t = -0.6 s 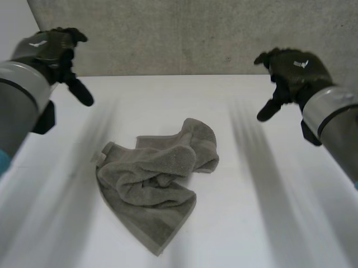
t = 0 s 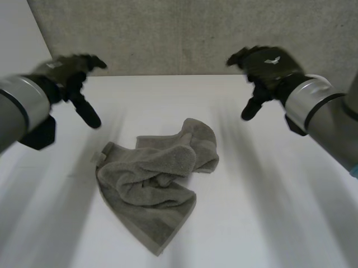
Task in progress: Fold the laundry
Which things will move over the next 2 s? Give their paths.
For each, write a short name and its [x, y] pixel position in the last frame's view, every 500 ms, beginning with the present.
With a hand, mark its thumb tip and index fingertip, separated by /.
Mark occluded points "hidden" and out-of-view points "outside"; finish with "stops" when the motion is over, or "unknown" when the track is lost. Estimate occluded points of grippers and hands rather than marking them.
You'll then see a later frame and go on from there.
gray towel: [158, 180] [158, 180] [164, 176] [170, 173] [176, 170]
left gloved robot hand: [97, 125]/[105, 66] [120, 194]/[139, 152] [117, 194]/[135, 148] [114, 195]/[131, 144] [112, 196]/[126, 140]
right gloved robot hand: [245, 117]/[228, 64] [201, 152]/[175, 120] [224, 164]/[198, 128] [248, 176]/[221, 137] [271, 188]/[244, 145]

